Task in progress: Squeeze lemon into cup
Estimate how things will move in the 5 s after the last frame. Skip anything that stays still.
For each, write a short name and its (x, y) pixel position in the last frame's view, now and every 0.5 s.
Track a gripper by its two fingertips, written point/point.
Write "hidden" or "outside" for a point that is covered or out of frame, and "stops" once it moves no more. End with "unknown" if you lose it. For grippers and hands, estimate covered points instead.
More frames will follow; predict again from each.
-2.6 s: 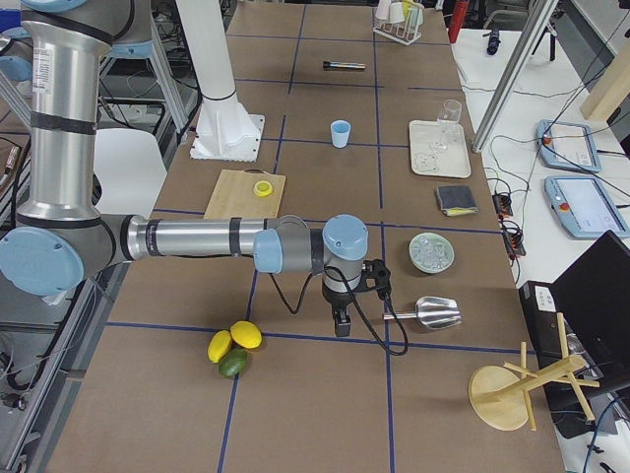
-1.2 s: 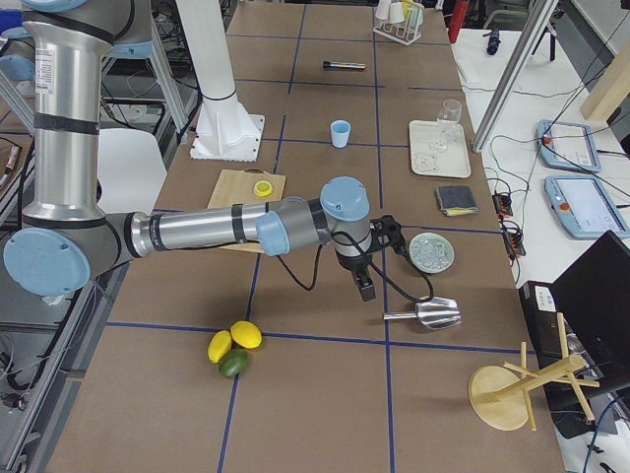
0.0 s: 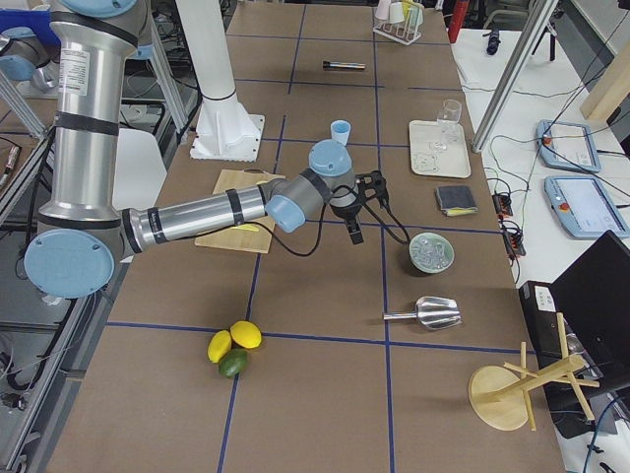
robot's right gripper: (348, 210)/(355, 237) (317, 183)/(319, 206) (292, 177)/(292, 197) (277, 175)/(276, 194) (272, 175)/(270, 192) (271, 180)/(268, 197) (269, 179)/(267, 196) (267, 180)/(265, 196) stops

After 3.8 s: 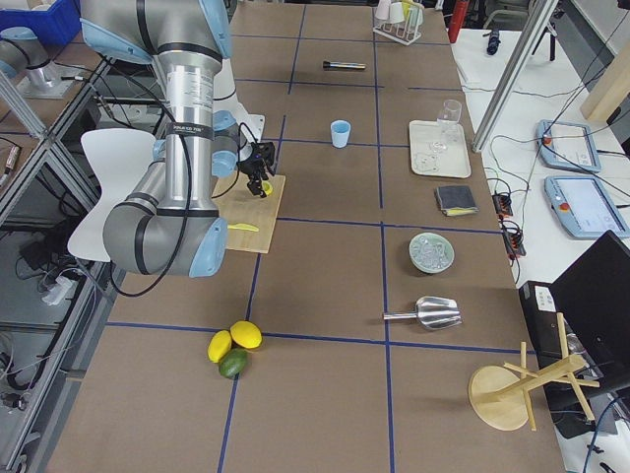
lemon slice: (266, 187) (266, 187) (266, 186) (268, 182) (272, 173) (276, 165) (300, 138) (319, 126) (333, 122) (344, 119) hidden
robot's right gripper: (266, 181)/(264, 197) (266, 184)/(264, 198) (266, 185)/(265, 197) (266, 181)/(265, 193) (269, 172)/(267, 185) (279, 158)/(277, 170) (302, 131)/(299, 141) (325, 117)/(323, 124) (342, 113)/(341, 119) (345, 117)/(343, 123) (343, 115)/(341, 125)

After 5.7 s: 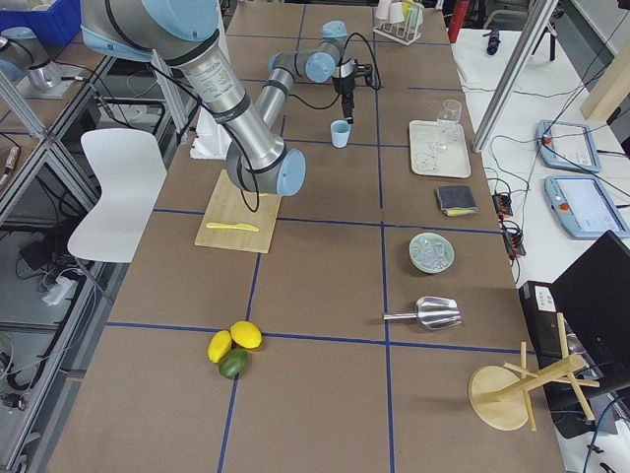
robot's left gripper: outside outside outside outside/(362, 4) (367, 18)/(362, 24) (363, 41)/(362, 46) (363, 55)/(362, 60) (359, 63)/(358, 68) stops
robot's right gripper: (348, 110)/(347, 124) (376, 126)/(382, 141) (400, 172)/(413, 192) (388, 258)/(404, 285) (368, 298)/(378, 331) (364, 302)/(373, 335) stops

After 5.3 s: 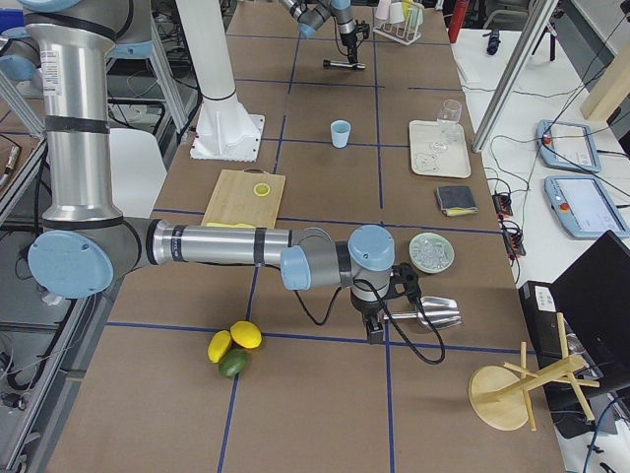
metal muddler with black tip: (344, 65) (347, 63) (352, 68) (358, 74) (361, 81) (352, 96) (351, 104) (350, 112) (352, 112) (359, 98) (366, 91)
robot's left gripper: (355, 68)/(355, 71) (362, 66)/(360, 69) (381, 60)/(377, 63) (385, 55)/(380, 58) (372, 75)/(366, 76) (363, 86)/(357, 87) (361, 95)/(355, 97) (362, 105)/(356, 107) (360, 106)/(354, 108) (365, 86)/(359, 88) (384, 78)/(379, 81)
robot's right gripper: (362, 304)/(372, 337) (362, 304)/(372, 337) (360, 306)/(369, 339) (358, 308)/(367, 342) (358, 310)/(366, 344) (358, 312)/(366, 346) stops

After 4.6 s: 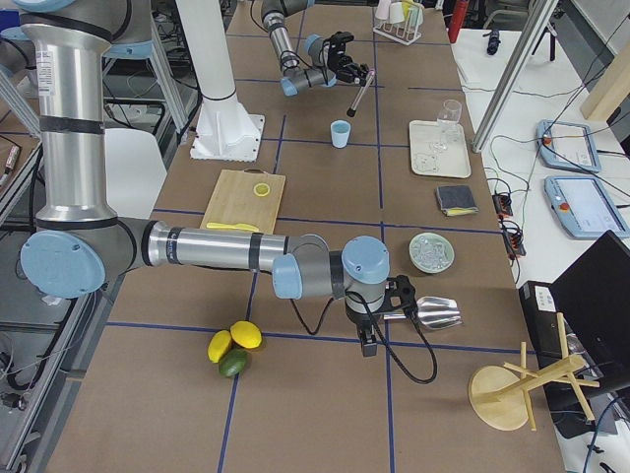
metal muddler with black tip: (361, 94) (368, 90) (375, 86) (371, 79) (364, 70) (358, 61) (355, 64) (352, 68) (350, 70) stops
robot's left gripper: (370, 83)/(364, 85) (388, 80)/(383, 83) (390, 84)/(386, 88) (388, 64)/(385, 68) (377, 59)/(376, 63) (369, 60)/(369, 64) (367, 64)/(367, 68) (363, 71)/(363, 75) (361, 73)/(361, 77) (360, 71)/(360, 79) (361, 65)/(359, 77)

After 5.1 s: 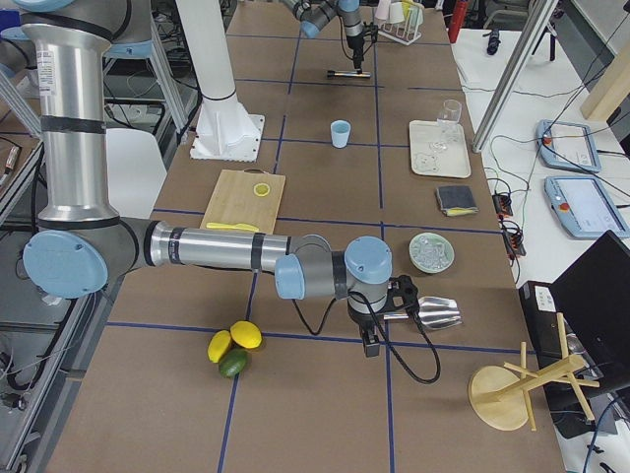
robot's left gripper: (361, 64)/(359, 75) (375, 31)/(371, 43) outside/(370, 3) outside/(352, 2) outside stops
robot's right gripper: (361, 314)/(369, 349) (360, 317)/(367, 352) (360, 317)/(367, 352) (360, 316)/(367, 351) (364, 312)/(372, 347) (356, 317)/(366, 351) (351, 317)/(362, 350) (337, 297)/(346, 330) (332, 297)/(340, 331) (330, 301)/(338, 335) (330, 302)/(337, 336)

